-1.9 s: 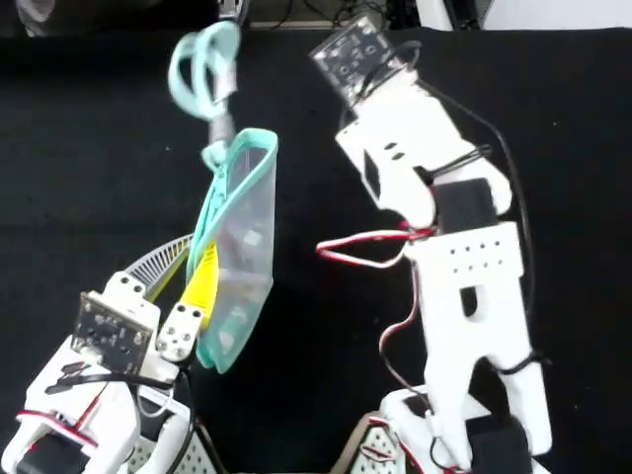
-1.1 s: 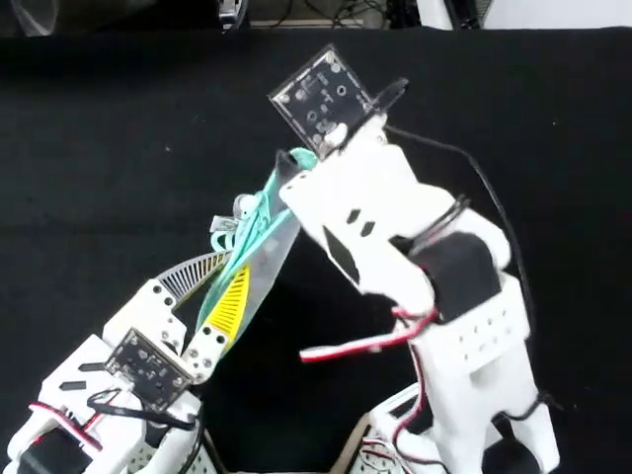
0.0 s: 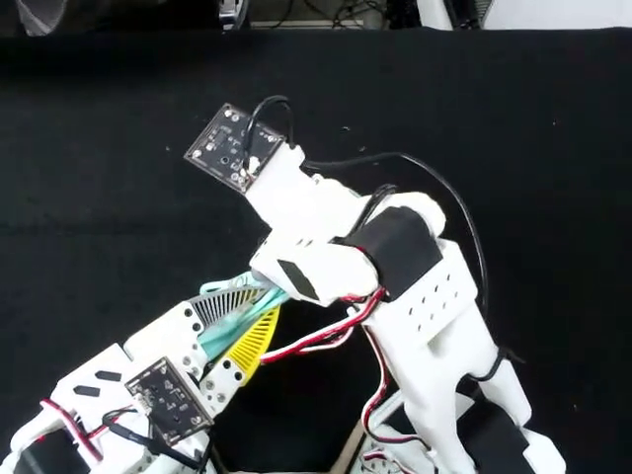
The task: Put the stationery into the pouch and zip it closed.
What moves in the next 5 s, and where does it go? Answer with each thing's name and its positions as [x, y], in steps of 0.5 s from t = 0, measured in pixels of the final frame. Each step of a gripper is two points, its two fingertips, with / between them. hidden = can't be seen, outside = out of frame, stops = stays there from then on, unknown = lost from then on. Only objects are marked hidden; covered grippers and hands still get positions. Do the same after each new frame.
clear pouch with teal trim: [279, 277] [279, 274] [278, 274] [279, 286] [269, 282] [260, 272] [259, 222] [257, 222] stops
left gripper: [271, 290]/[279, 305] [272, 289]/[280, 305] [272, 289]/[280, 305] [274, 307]/[286, 333] [276, 297]/[281, 322] [270, 283]/[275, 303] [235, 243]/[247, 254] [234, 242]/[245, 252] stops
right gripper: [258, 275]/[278, 235] [255, 273]/[267, 243] [256, 264]/[266, 249] [271, 276]/[280, 264] [280, 267]/[291, 254] [311, 250]/[323, 238] [349, 200]/[363, 192] [308, 223]/[331, 208] [267, 227]/[302, 189] [261, 226]/[296, 186] [257, 228]/[293, 188]

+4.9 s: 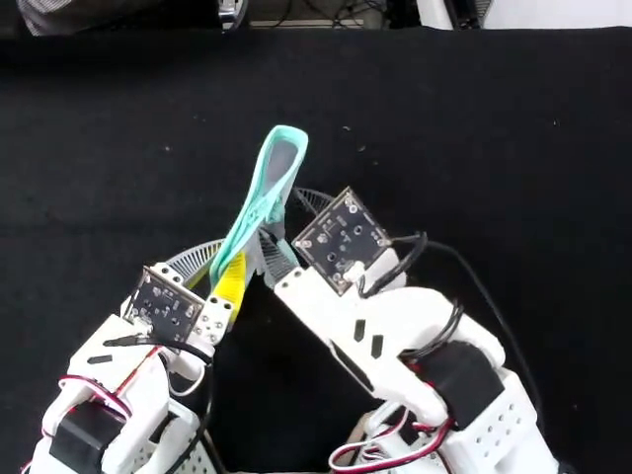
right gripper: [259, 229]/[294, 189] [251, 223]/[287, 184] [279, 202]/[291, 186] [279, 209]/[295, 187] [259, 229]/[284, 192] [251, 213]/[274, 177] [254, 195]/[261, 186] [253, 202]/[262, 189] [252, 209]/[264, 192] [250, 209]/[262, 193] [253, 195]/[261, 184]

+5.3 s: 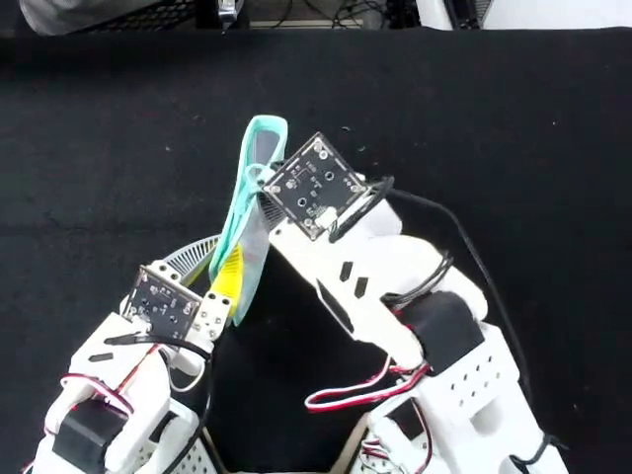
clear pouch with teal trim: [247, 218] [248, 219] [248, 219] [248, 219] [248, 219] [247, 218] [249, 217] [254, 214] [241, 211] [156, 202] [132, 194]
left gripper: [227, 235]/[240, 243] [227, 236]/[240, 245] [228, 236]/[240, 245] [228, 236]/[241, 246] [228, 235]/[240, 244] [227, 234]/[240, 242] [229, 235]/[241, 243] [232, 235]/[244, 245] [219, 232]/[231, 241] [145, 213]/[158, 219] [132, 186]/[144, 189]
right gripper: [258, 182]/[265, 173] [257, 170]/[264, 162] [256, 175]/[264, 165] [255, 181]/[265, 168] [254, 170]/[262, 159] [260, 150]/[268, 141] [278, 130]/[286, 123] [299, 112]/[306, 105] [322, 109]/[331, 103] [358, 171]/[369, 163] [389, 235]/[402, 227]

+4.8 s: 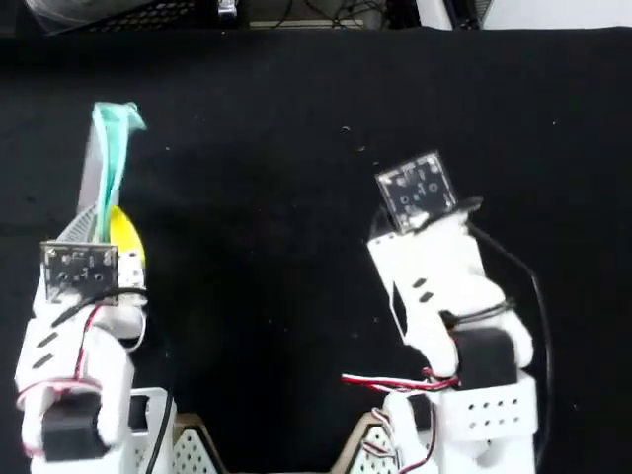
clear pouch with teal trim: [105, 198] [174, 189] [238, 183] [274, 236] [288, 257] stops
left gripper: [101, 201]/[114, 205] [179, 162]/[189, 164] [269, 122]/[279, 127] [267, 146]/[311, 134] [185, 195]/[226, 185] [137, 249]/[160, 247] [148, 296]/[161, 296] [152, 308]/[164, 311] [156, 315]/[167, 317] [166, 316]/[177, 319] [184, 316]/[196, 321]
right gripper: [379, 207]/[392, 199] [405, 276]/[416, 271] [401, 287]/[412, 281] [401, 287]/[412, 281] [401, 287]/[412, 281] [401, 287]/[412, 281] [401, 287]/[412, 281] [401, 287]/[412, 281] [403, 300]/[414, 294] [407, 318]/[419, 315] [412, 318]/[424, 316]

